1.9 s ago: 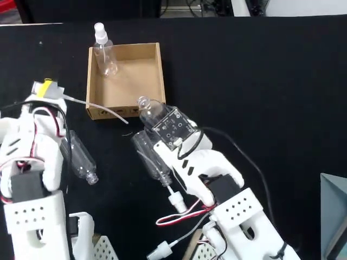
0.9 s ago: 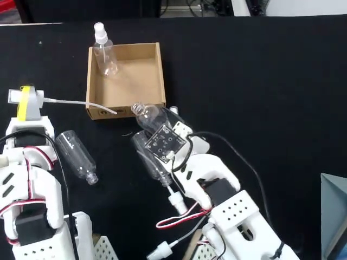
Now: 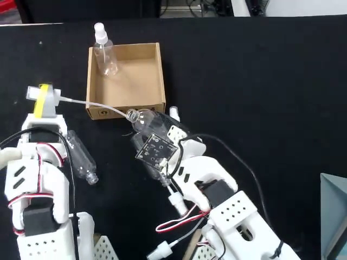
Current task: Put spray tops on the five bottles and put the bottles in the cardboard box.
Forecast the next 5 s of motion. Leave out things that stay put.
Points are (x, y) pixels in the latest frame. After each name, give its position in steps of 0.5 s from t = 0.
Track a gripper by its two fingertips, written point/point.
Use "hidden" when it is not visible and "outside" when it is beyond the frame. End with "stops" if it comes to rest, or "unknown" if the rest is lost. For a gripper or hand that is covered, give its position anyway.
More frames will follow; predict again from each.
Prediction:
white spray top with tube: (58, 97) (59, 96) (68, 97) (84, 98) (99, 100) (109, 102) (118, 103) (124, 105) (129, 108) (130, 107) (130, 105)
left gripper: (46, 84)/(46, 90) (47, 83)/(47, 89) (58, 83)/(57, 89) (76, 84)/(74, 90) (94, 86)/(90, 90) (106, 88)/(101, 93) (118, 90)/(111, 96) (124, 89)/(113, 97) (127, 86)/(111, 97) (108, 83)/(94, 96) (83, 79)/(74, 95)
right gripper: (141, 130)/(156, 112) (141, 130)/(156, 112) (141, 130)/(156, 111) (141, 130)/(156, 111) (141, 129)/(156, 111) (141, 128)/(156, 110) (141, 127)/(155, 109) (140, 127)/(155, 108) (140, 127)/(155, 108) (141, 125)/(156, 106) (141, 122)/(157, 103)

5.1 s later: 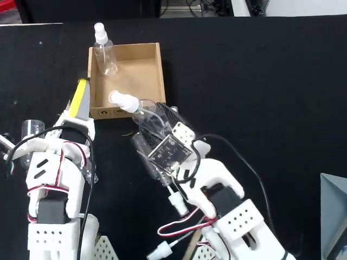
clear plastic bottle: (151, 116) (151, 116) (154, 117) (154, 117) (155, 116) (154, 117) (155, 117) (155, 116) (161, 117) (164, 111) (164, 103)
white spray top with tube: (131, 105) (134, 104) (143, 111) (153, 120) (160, 129) (157, 131) (158, 131) (159, 131) (163, 129) (167, 123) (166, 113)
left gripper: (83, 79)/(74, 95) (117, 83)/(100, 96) (131, 89)/(111, 96) (143, 96)/(122, 100) (153, 101)/(131, 104) (143, 95)/(120, 99) (119, 102)/(99, 109) (95, 109)/(77, 120) (74, 114)/(58, 128) (71, 114)/(55, 128) (71, 114)/(55, 128)
right gripper: (142, 121)/(158, 103) (142, 121)/(159, 103) (143, 120)/(162, 103) (142, 120)/(162, 103) (142, 120)/(161, 103) (141, 120)/(159, 103) (142, 120)/(160, 103) (143, 120)/(161, 103) (148, 120)/(168, 105) (151, 115)/(171, 98) (151, 107)/(171, 87)

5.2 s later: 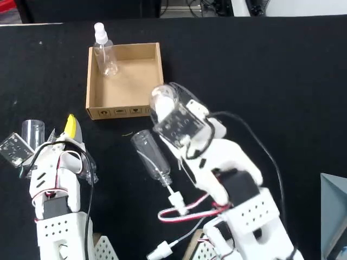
clear plastic bottle: (164, 100) (156, 93) (146, 83) (127, 76) (117, 66) (113, 66) (109, 65) (107, 67) (107, 70) stops
white spray top with tube: (165, 109) hidden hidden hidden (118, 57) hidden hidden hidden hidden hidden hidden
right gripper: (151, 104)/(171, 83) (145, 97)/(164, 76) (135, 92)/(156, 75) (118, 87)/(138, 72) (109, 77)/(128, 64) (106, 76)/(124, 63) (102, 76)/(121, 63) (100, 77)/(119, 65) (100, 80)/(119, 67) stops

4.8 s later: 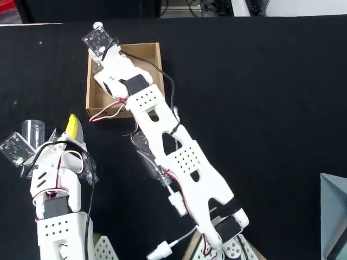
left gripper: (73, 114)/(56, 128) (73, 114)/(56, 128) (73, 114)/(56, 128) (73, 114)/(56, 128) (73, 114)/(56, 128) (73, 114)/(56, 128) (73, 114)/(56, 128) (73, 114)/(56, 128) (66, 115)/(50, 130) (40, 122)/(26, 140) (10, 128)/(5, 149)
right gripper: (100, 81)/(119, 68) (99, 81)/(120, 68) (99, 82)/(121, 68) (102, 88)/(125, 72) (104, 90)/(128, 74) (112, 100)/(134, 83) (117, 106)/(138, 90) (118, 98)/(139, 82) (122, 92)/(144, 77) (126, 97)/(149, 82) (108, 120)/(129, 102)

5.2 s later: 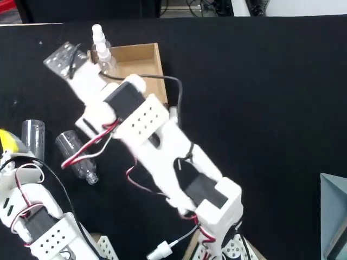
clear plastic bottle: (78, 157) (78, 157) (78, 157) (78, 157) (78, 158) (83, 154) (86, 154) (85, 153) (92, 151) (115, 136) (161, 116)
left gripper: (0, 129)/(0, 151) (0, 142)/(0, 164) (0, 153)/(0, 175) (0, 158)/(0, 179) (0, 159)/(0, 180) (0, 159)/(0, 180) (0, 158)/(0, 179) (0, 153)/(0, 174) (0, 143)/(0, 165) (0, 139)/(0, 160) (0, 139)/(0, 161)
right gripper: (97, 133)/(115, 113) (78, 152)/(94, 131) (69, 161)/(86, 141) (68, 164)/(86, 145) (69, 165)/(87, 149) (74, 160)/(91, 146) (77, 160)/(92, 144) (76, 159)/(92, 143) (82, 158)/(100, 141) (105, 143)/(125, 126) (148, 119)/(173, 109)

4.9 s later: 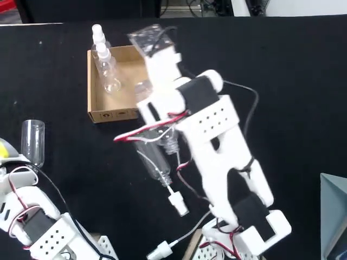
clear plastic bottle: (156, 116) (181, 116) (205, 115) (204, 121) (204, 127) (205, 132) (205, 136) (206, 139) (206, 142) stops
right gripper: (143, 120)/(168, 109) (167, 116)/(193, 111) (191, 113)/(219, 113) (196, 115)/(216, 124) (201, 117)/(213, 135) (203, 121)/(212, 142) (204, 122)/(213, 145) (203, 122)/(215, 146) (203, 121)/(217, 146) (208, 127)/(227, 149) (210, 135)/(242, 144)

